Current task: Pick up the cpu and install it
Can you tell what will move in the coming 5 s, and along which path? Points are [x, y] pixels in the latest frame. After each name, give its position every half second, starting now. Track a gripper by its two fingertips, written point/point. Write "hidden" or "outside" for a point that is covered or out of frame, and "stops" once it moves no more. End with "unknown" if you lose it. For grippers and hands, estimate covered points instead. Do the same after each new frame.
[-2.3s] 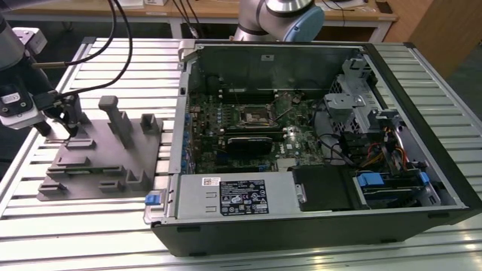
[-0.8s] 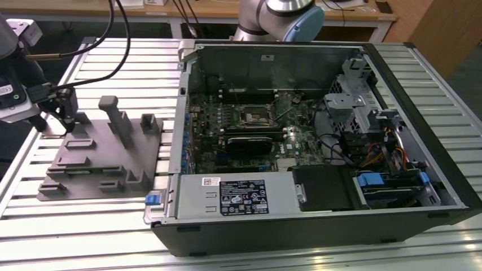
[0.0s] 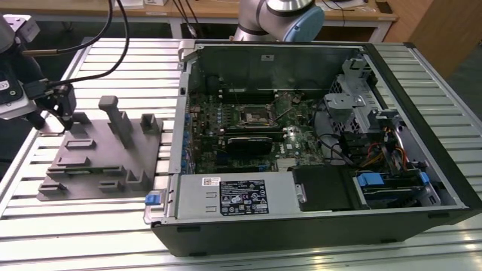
silver square CPU chip: [53, 125] [52, 124] [50, 122] [47, 119] [41, 113] [34, 106] [25, 96] [17, 87] [10, 77] [4, 67] [3, 63]
gripper: [73, 131]/[50, 131] [73, 130]/[49, 130] [71, 128]/[48, 128] [69, 125]/[45, 125] [65, 120]/[40, 120] [59, 112]/[33, 112] [53, 104]/[26, 104] [47, 95]/[19, 95] [39, 86]/[10, 85] [32, 76]/[1, 75] [32, 74]/[2, 73]

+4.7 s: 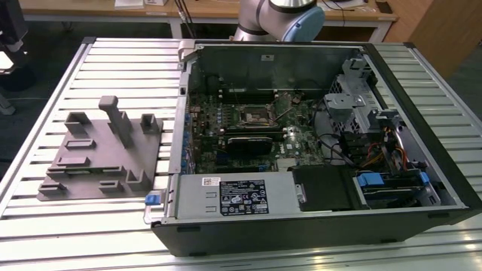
silver square CPU chip: [1, 63] [5, 63] [9, 62] [13, 62] [16, 62] [19, 62] [23, 62] [26, 62] [30, 62] [32, 62] [35, 62]
gripper: [31, 74]/outside [36, 74]/[5, 73] [40, 74]/[9, 73] [44, 74]/[13, 73] [47, 74]/[16, 73] [50, 74]/[20, 73] [53, 74]/[23, 73] [57, 74]/[27, 73] [60, 74]/[30, 73] [63, 74]/[33, 73] [65, 74]/[35, 73]

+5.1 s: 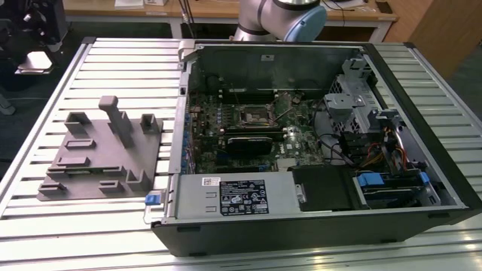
silver square CPU chip: [36, 62] [39, 62] [43, 62] [47, 62] [52, 62] [56, 62] [60, 62] [64, 62] [68, 62] [72, 62] [75, 62]
gripper: [65, 74]/[35, 73] [68, 74]/[38, 73] [72, 74]/[42, 73] [76, 74]/[46, 73] [81, 74]/[51, 73] [84, 74]/[54, 73] [88, 74]/[58, 73] [91, 74]/[62, 73] [95, 74]/[65, 73] [98, 74]/[69, 73] [102, 74]/[72, 73]

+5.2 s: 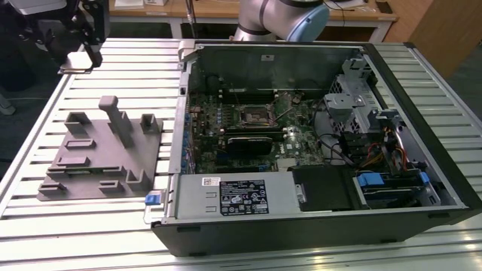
silver square CPU chip: [77, 62] [80, 62] [83, 62] [86, 62] [88, 62] [90, 61] [92, 61] [95, 61] [97, 60] [100, 60] [103, 60]
gripper: [103, 74]/[73, 73] [106, 74]/[77, 73] [109, 73]/[79, 73] [111, 73]/[81, 72] [113, 73]/[84, 72] [115, 73]/[86, 72] [117, 73]/[88, 72] [119, 73]/[91, 72] [122, 72]/[93, 71] [124, 72]/[95, 71] [127, 72]/[98, 71]

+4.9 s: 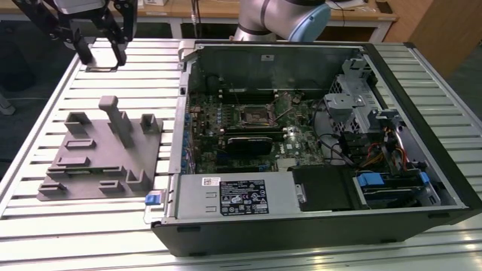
silver square CPU chip: [102, 60] [105, 60] [110, 60] [117, 59] [122, 59] [127, 59] [132, 59] [136, 59] [139, 59] [144, 58] [151, 56]
gripper: [126, 72]/[97, 71] [129, 72]/[100, 71] [134, 71]/[106, 71] [140, 71]/[112, 70] [145, 71]/[117, 70] [149, 70]/[121, 70] [153, 70]/[125, 69] [157, 69]/[130, 68] [160, 69]/[133, 68] [163, 68]/[136, 67] [171, 66]/[143, 65]

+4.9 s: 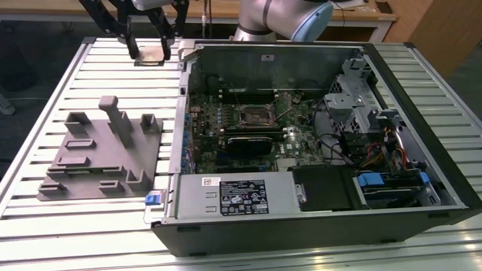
silver square CPU chip: [150, 56] [156, 55] [163, 55] [169, 55] [175, 54] [181, 54] [186, 53] [191, 53] [196, 52] [202, 52] [209, 51]
gripper: [169, 66]/[142, 65] [176, 66]/[149, 65] [182, 66]/[155, 65] [186, 66]/[159, 65] [192, 66]/[165, 65] [199, 65]/[173, 64] [203, 64]/[177, 63] [207, 63]/[182, 62] [211, 63]/[186, 62] [216, 62]/[191, 61] [224, 61]/[199, 60]

